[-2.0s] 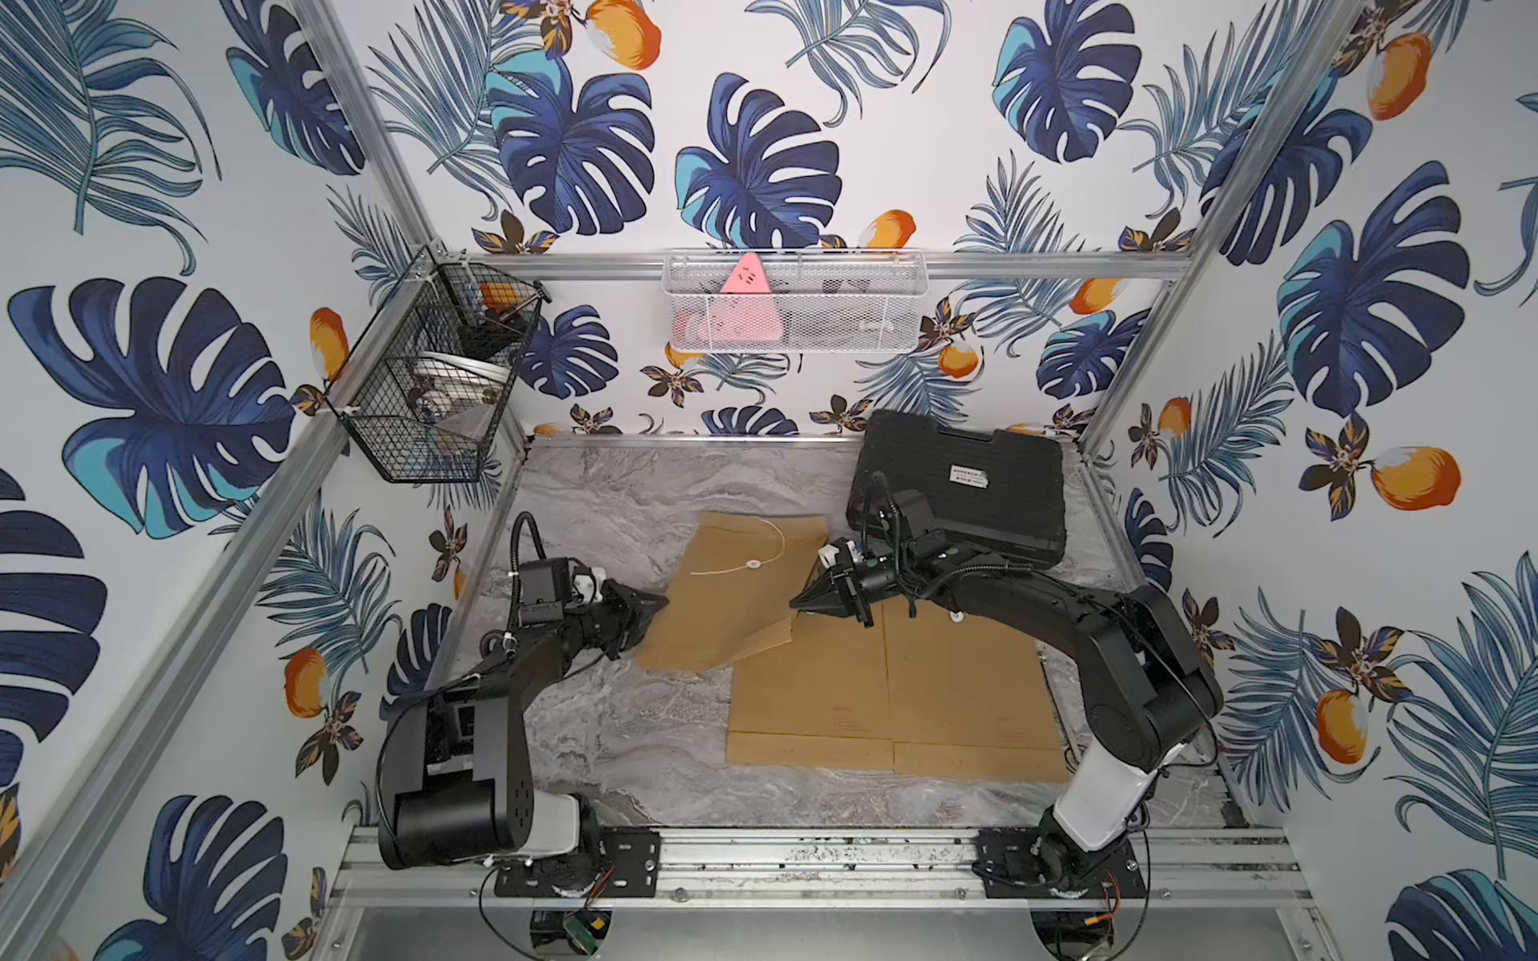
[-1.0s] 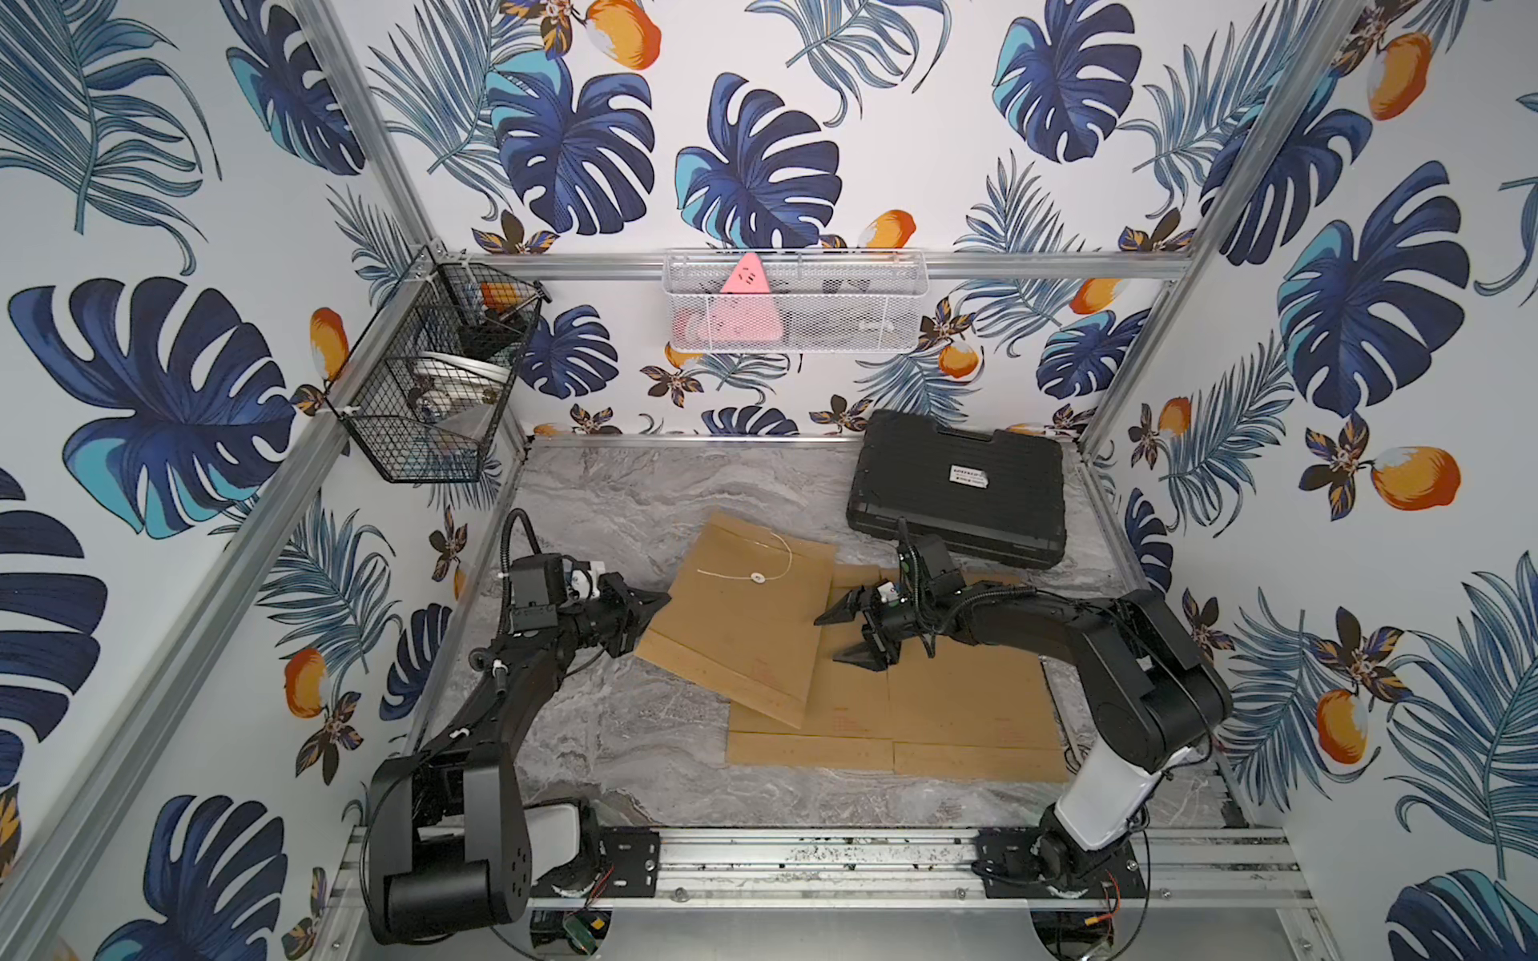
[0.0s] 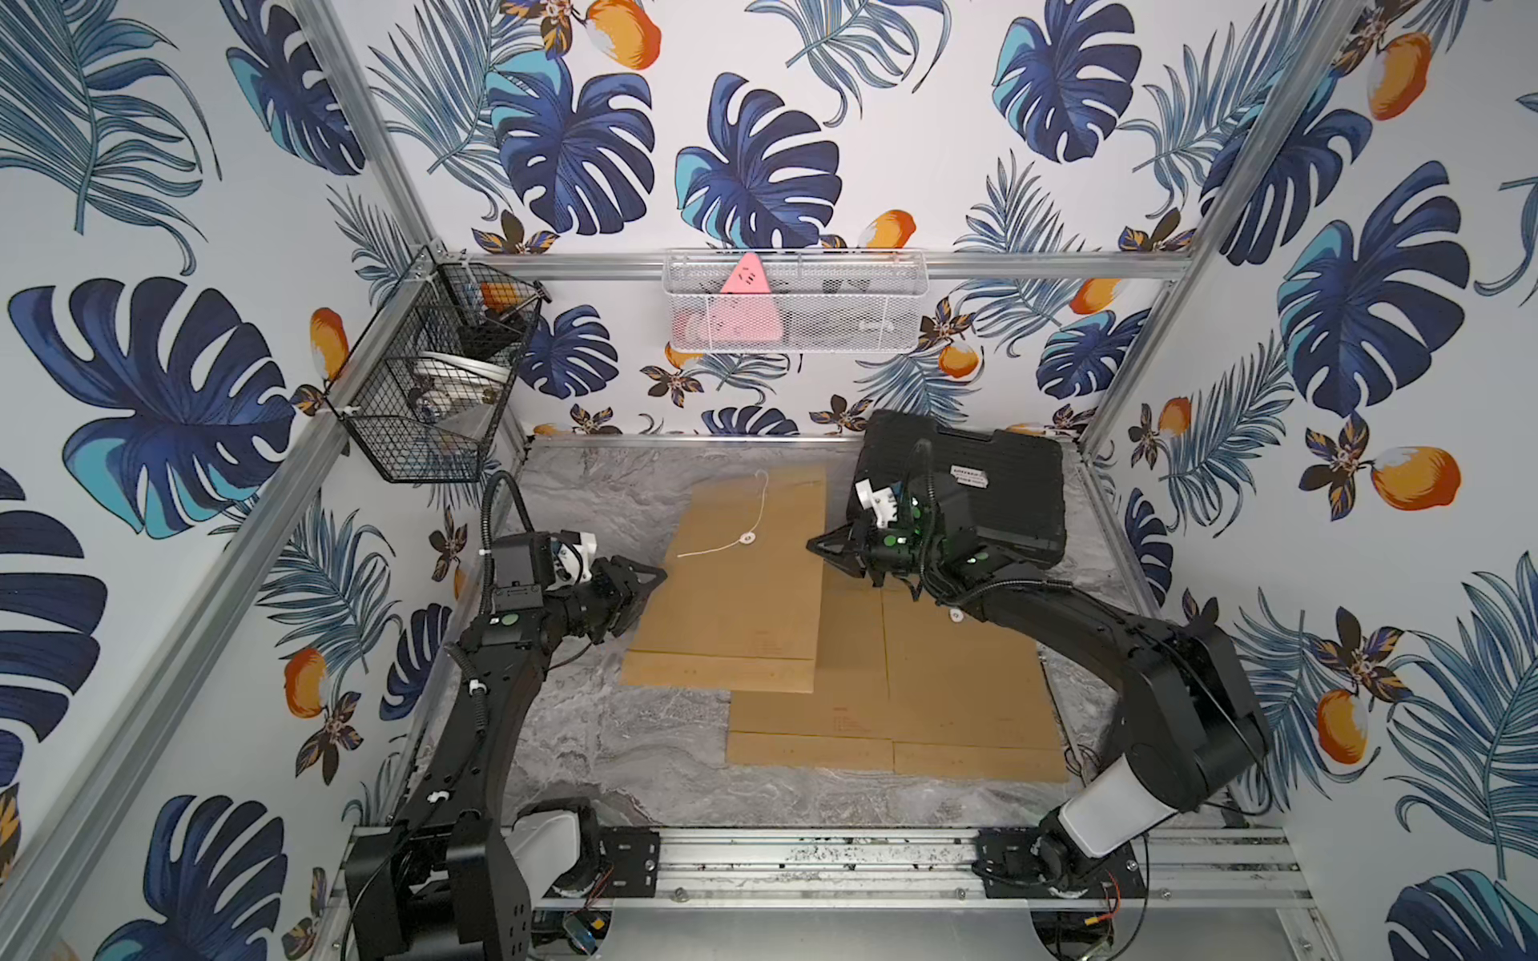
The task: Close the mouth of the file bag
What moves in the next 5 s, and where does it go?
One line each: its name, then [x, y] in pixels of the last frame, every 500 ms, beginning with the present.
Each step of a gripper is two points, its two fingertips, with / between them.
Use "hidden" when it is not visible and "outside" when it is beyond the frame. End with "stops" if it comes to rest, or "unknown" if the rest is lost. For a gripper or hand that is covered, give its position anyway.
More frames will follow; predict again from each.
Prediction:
brown paper file bag: [738, 589] [779, 519] [791, 495] [783, 494] [775, 493] [770, 490] [776, 479] [781, 468] [799, 468] stops
robot's left gripper: [653, 595]/[665, 573] [659, 517]/[668, 495] [708, 459]/[713, 449] [731, 428]/[731, 426] [730, 433]/[730, 432] [747, 459]/[748, 459] [765, 463]/[766, 464] [766, 455]/[767, 455] [764, 434]/[766, 434] [766, 434]/[767, 435] [776, 444]/[777, 445]
robot's right gripper: [808, 546]/[808, 547] [832, 482]/[833, 482] [866, 454]/[866, 454] [884, 449]/[884, 450] [906, 428]/[910, 441] [801, 512]/[820, 527] [766, 505]/[780, 520] [756, 507]/[761, 512] [787, 527]/[787, 527] [817, 537]/[834, 533] [807, 507]/[822, 503]

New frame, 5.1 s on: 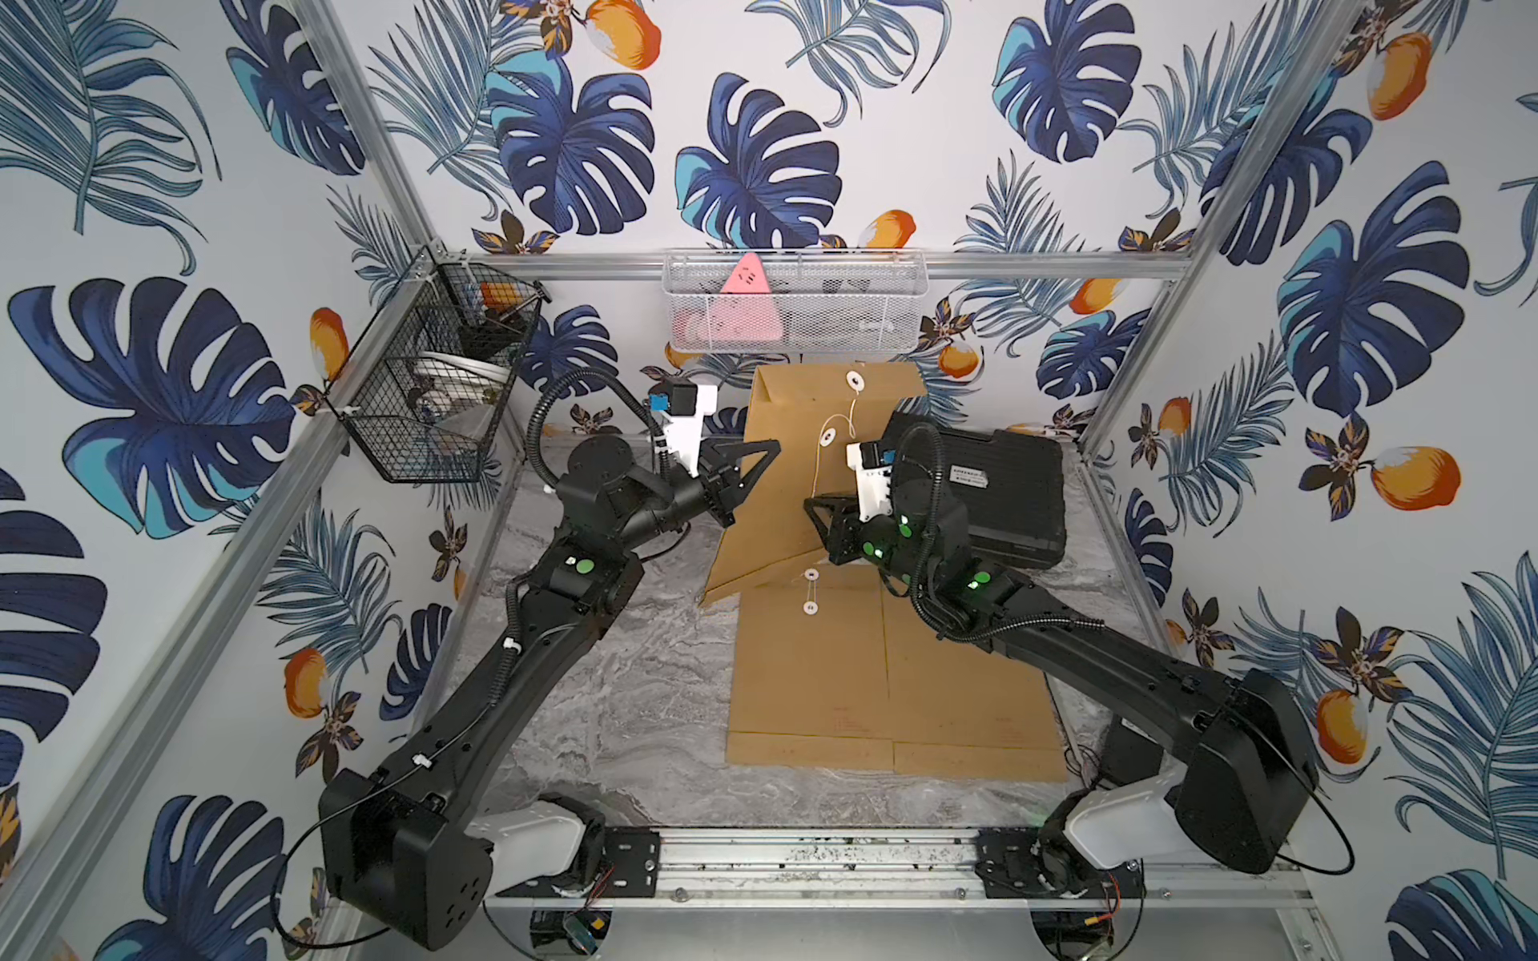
robot's right gripper: [807, 502]/[821, 499] [811, 487]/[822, 484] [811, 475]/[819, 473] [821, 486]/[822, 486] [790, 552]/[791, 552] [752, 591]/[753, 590] [743, 597]/[744, 596] [772, 583]/[772, 583] [837, 553]/[837, 553] [885, 522]/[886, 522] [917, 494]/[917, 494]

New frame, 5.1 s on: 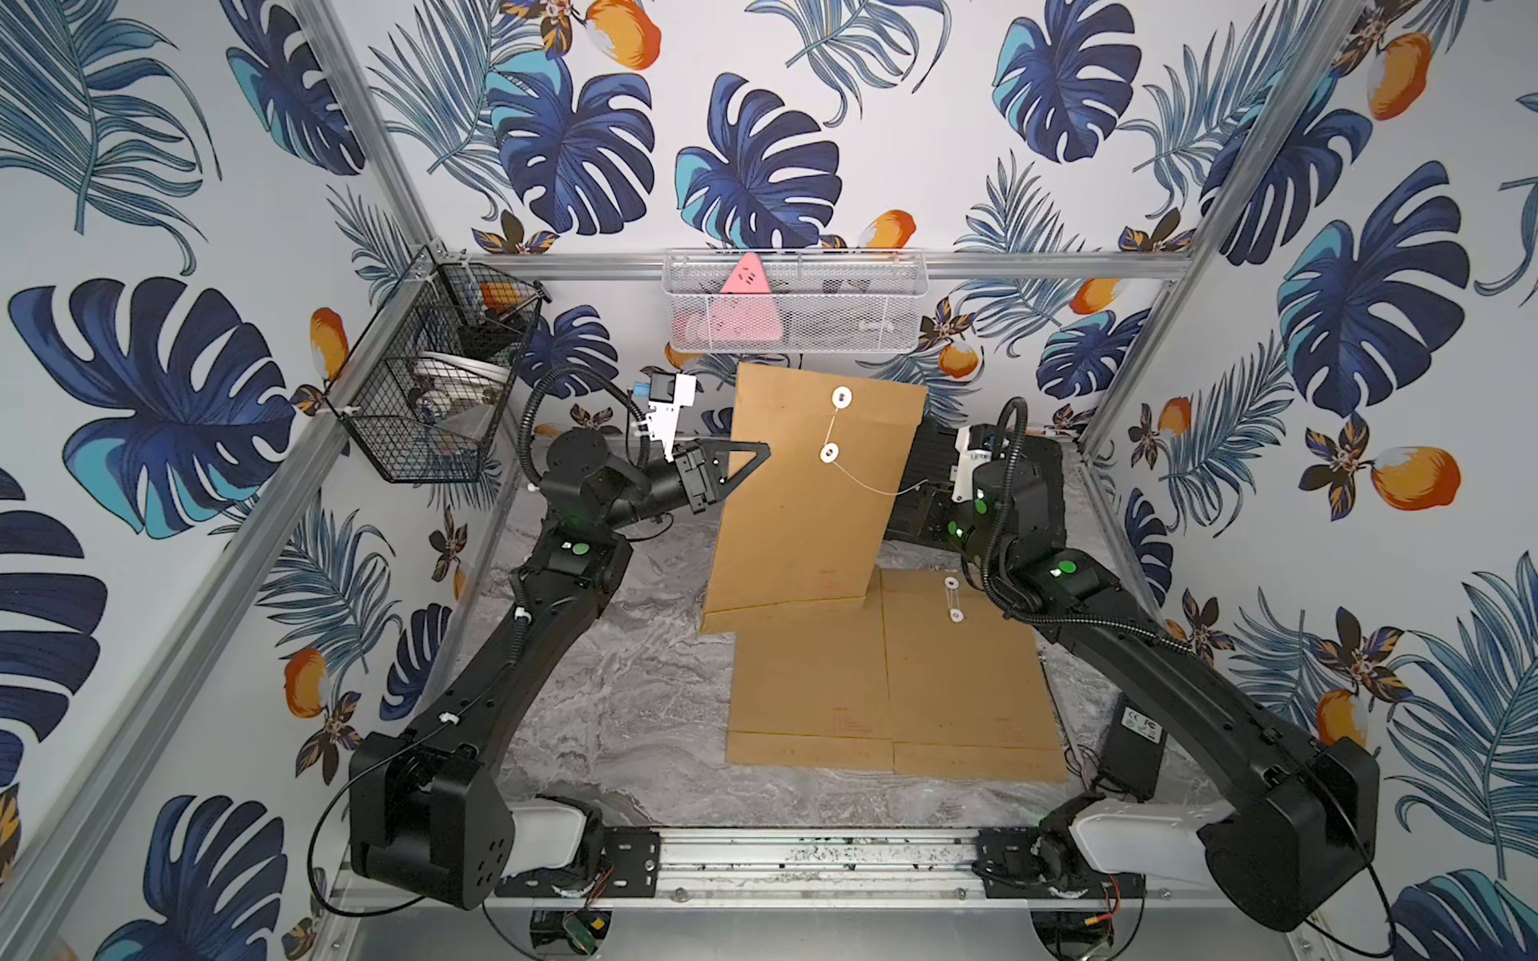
brown paper file bag: [810, 493] [803, 512] [812, 536] [817, 553] [813, 557] [810, 557] [799, 529] [795, 518] [794, 517] [801, 517] [806, 515]
robot's left gripper: [766, 449]/[767, 449] [766, 466]/[766, 466] [776, 494]/[777, 494] [785, 511]/[786, 511] [789, 517]/[789, 517] [786, 514]/[787, 514] [773, 482]/[774, 482] [772, 476]/[773, 476] stops
robot's right gripper: [924, 485]/[925, 485] [946, 431]/[947, 431] [931, 396]/[932, 396] [902, 390]/[903, 390] [839, 399]/[839, 399] [803, 412]/[804, 412] [817, 465]/[818, 464] [821, 479]/[821, 479] [819, 506]/[819, 505] [834, 498]/[834, 498] [849, 493]/[849, 493]

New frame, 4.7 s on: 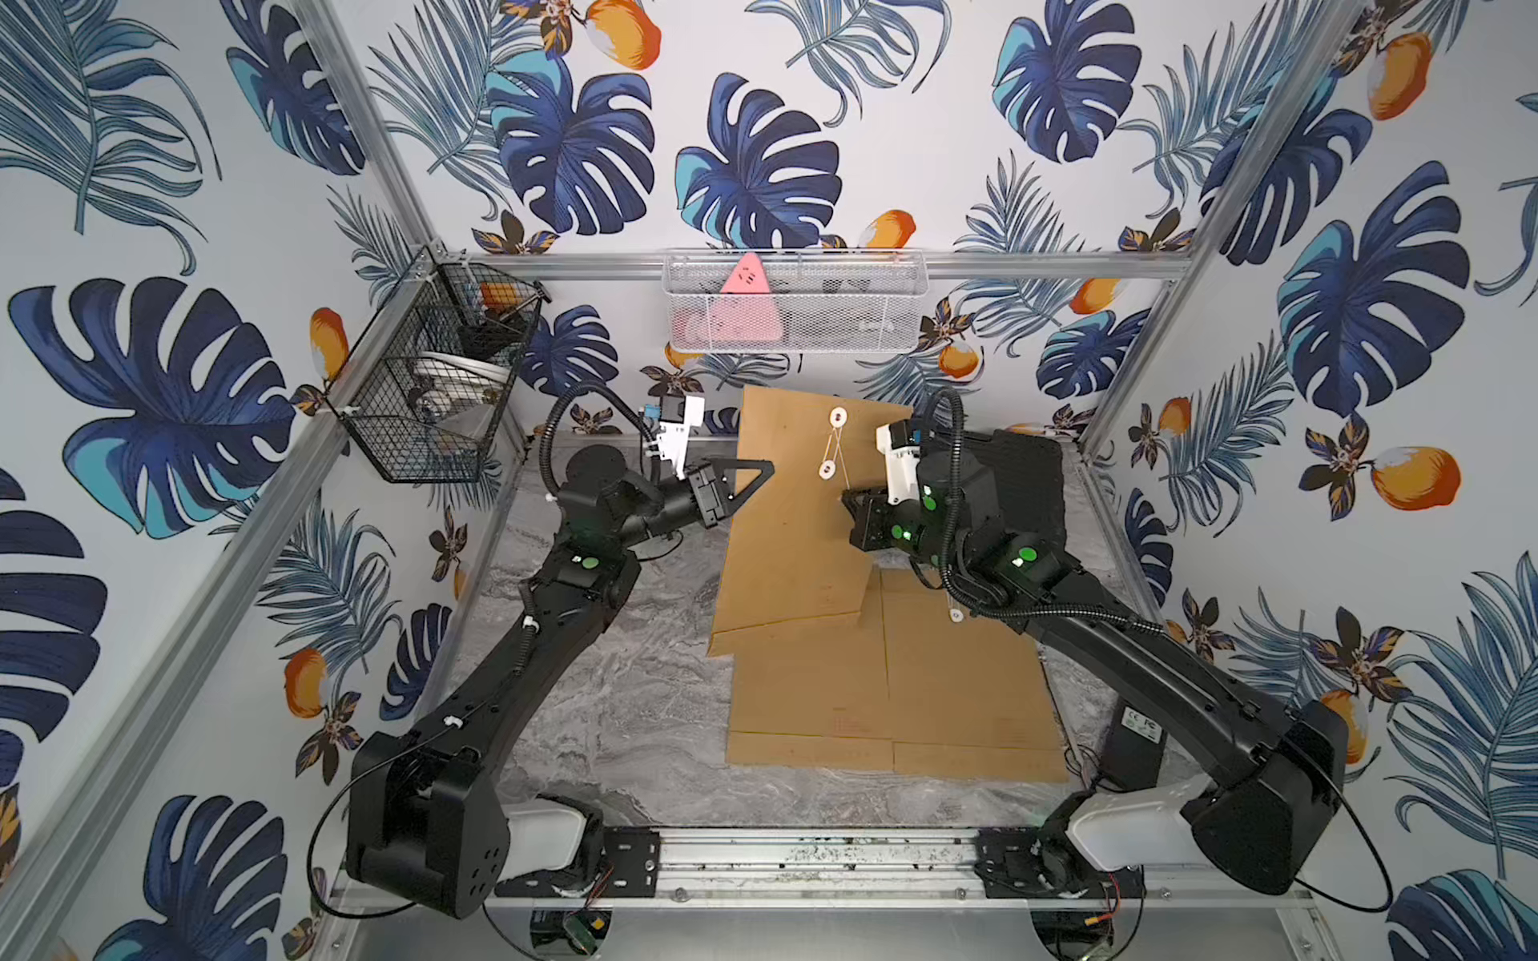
brown paper file bag: [805, 517] [807, 514] [809, 521] [810, 527] [812, 540] [824, 553] [824, 554] [818, 550] stops
robot's left gripper: [770, 467]/[771, 467] [772, 467]/[772, 468] [772, 468]/[773, 468] [775, 480]/[776, 480] [784, 496]/[785, 496] [798, 506]/[799, 507] [801, 507]/[801, 507] [797, 505]/[798, 505] stops
robot's right gripper: [845, 495]/[846, 495] [847, 493]/[847, 493] [860, 490]/[861, 490] [903, 452]/[904, 452] [890, 438]/[891, 438] [871, 428]/[872, 428] [851, 428]/[852, 428] [882, 434]/[883, 434] [880, 455]/[880, 455] [826, 465]/[826, 465] [820, 492]/[820, 492]

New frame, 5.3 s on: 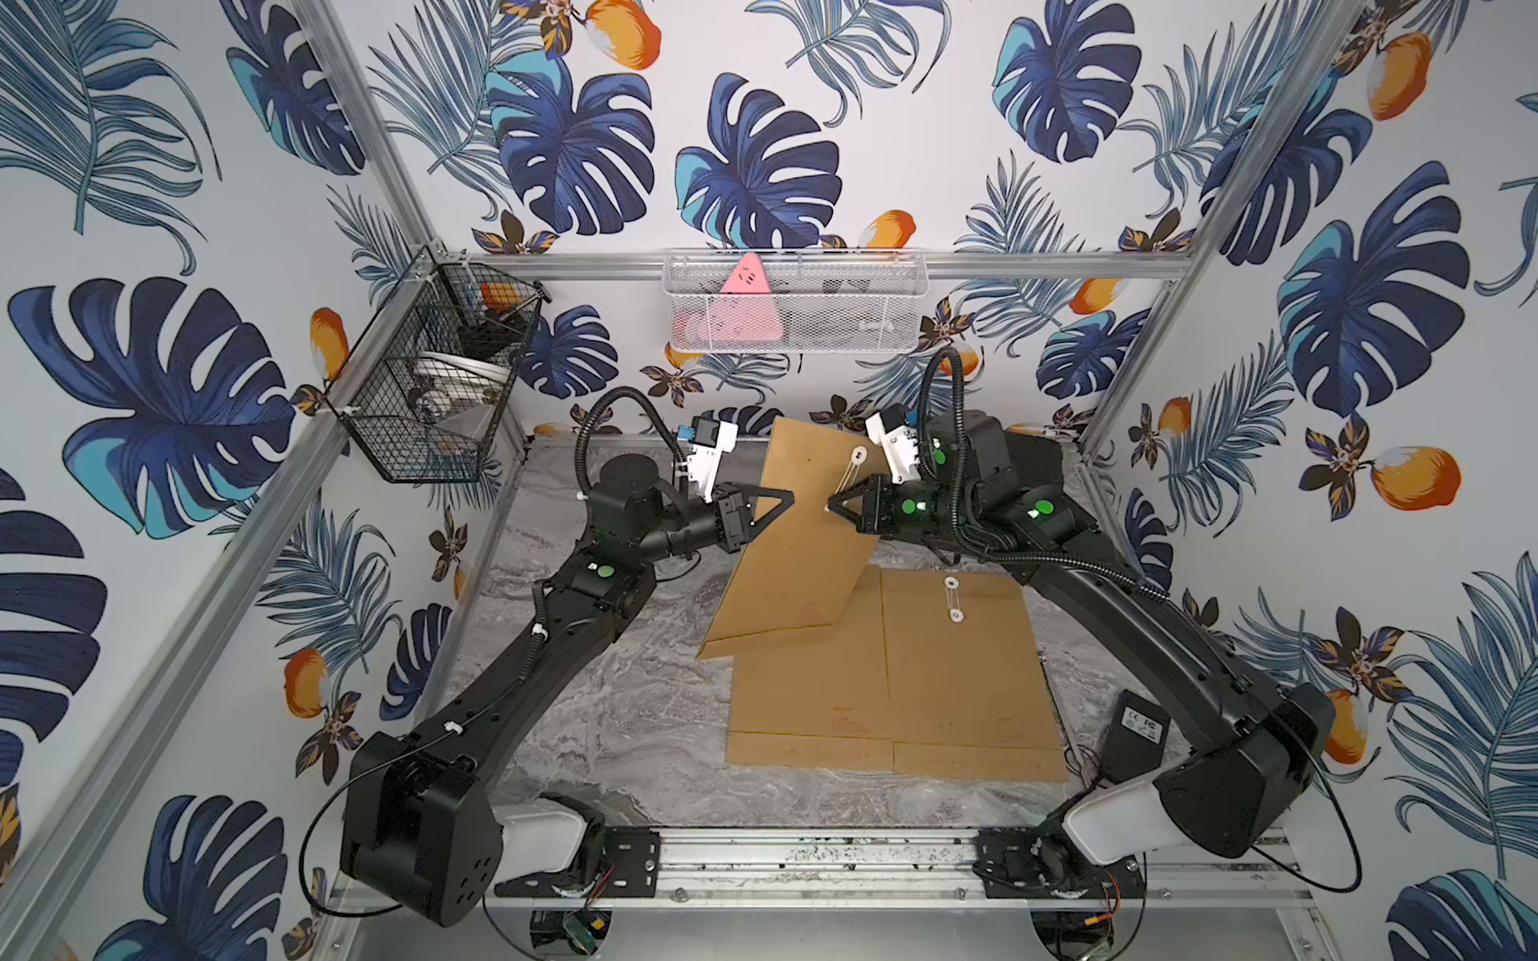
brown paper file bag: [800, 536] [807, 534] [812, 535] [811, 539] [807, 545] [807, 550] [807, 548] [804, 546] [799, 525] [798, 498] [796, 490]
robot's left gripper: [791, 497]/[792, 497] [791, 496]/[792, 496] [790, 494]/[791, 495] [790, 496]/[791, 496] [789, 504]/[791, 504] [790, 508]/[791, 509] [791, 511]/[792, 512] [789, 505]/[790, 505] [776, 485]/[778, 485] [765, 446]/[766, 446] [763, 424]/[764, 423]
robot's right gripper: [831, 503]/[831, 503] [843, 498]/[844, 498] [862, 494]/[862, 494] [872, 479]/[872, 479] [880, 459]/[881, 460] [860, 455]/[861, 456] [846, 464]/[847, 464] [836, 485]/[837, 485] [840, 493]/[847, 498] [868, 522]/[889, 539] [861, 527]/[864, 531]

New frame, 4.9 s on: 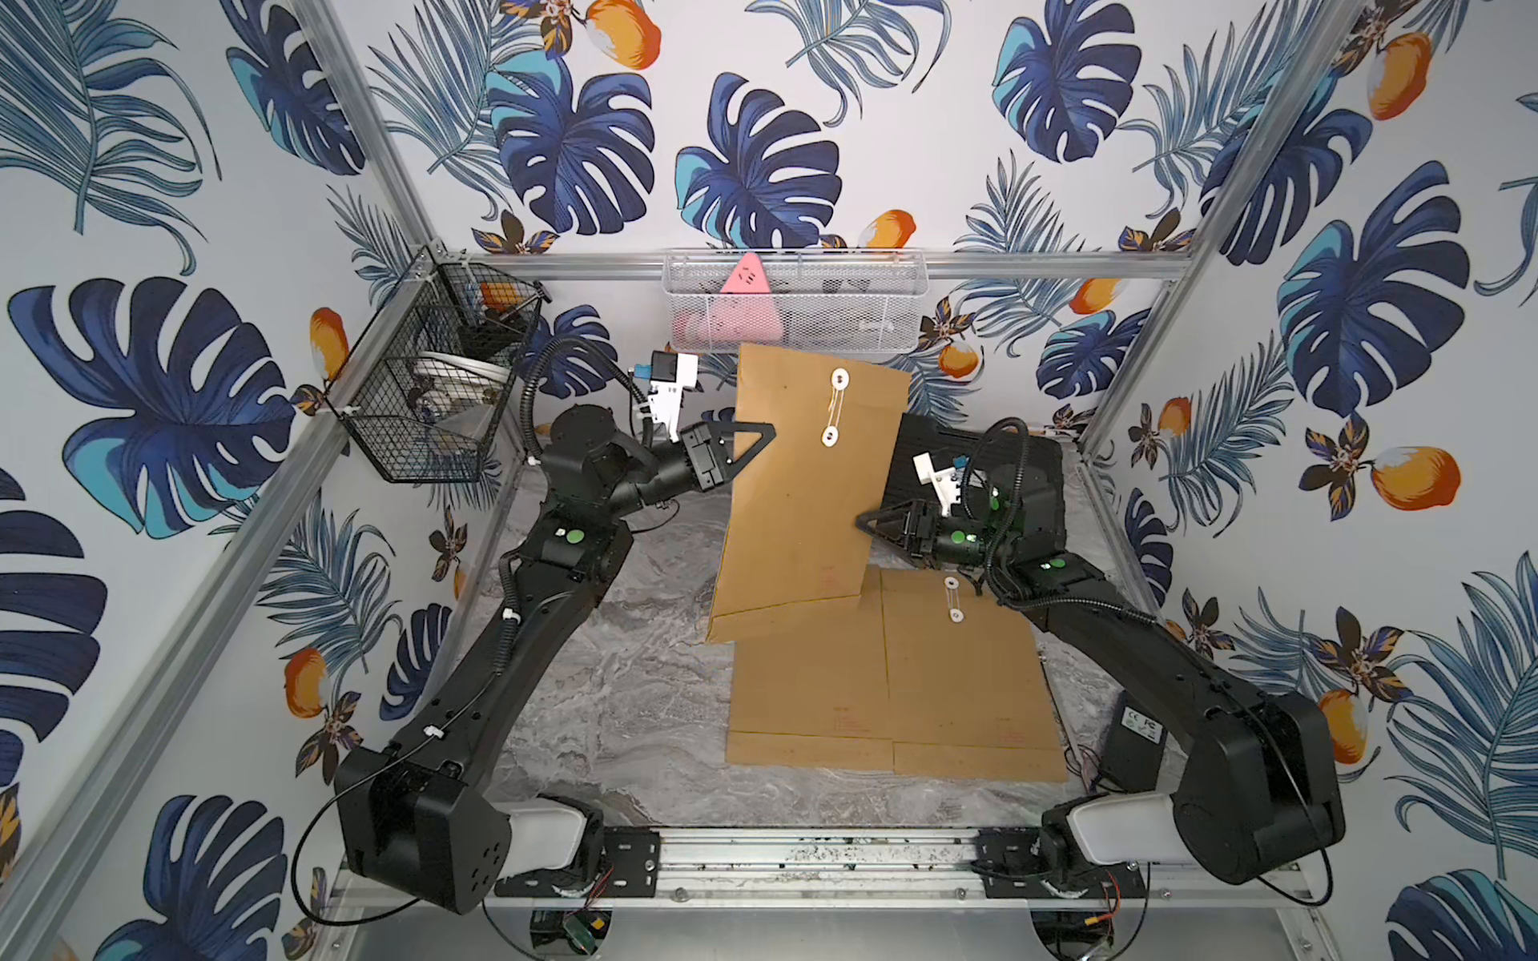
brown paper file bag: [805, 485] [775, 524] [747, 598] [685, 617] [654, 627] stops
robot's left gripper: [771, 431]/[772, 430] [711, 448]/[724, 439] [603, 512]/[630, 490] [615, 516]/[643, 497] [656, 509]/[687, 497] [667, 528]/[709, 525] [630, 548]/[685, 551] [592, 574]/[651, 572] stops
robot's right gripper: [857, 522]/[865, 532] [858, 532]/[859, 533] [803, 576]/[803, 576] [750, 618]/[751, 618] [719, 641]/[719, 642] [795, 573]/[835, 592] [986, 553]/[1051, 564] [1001, 580]/[1060, 595] stops

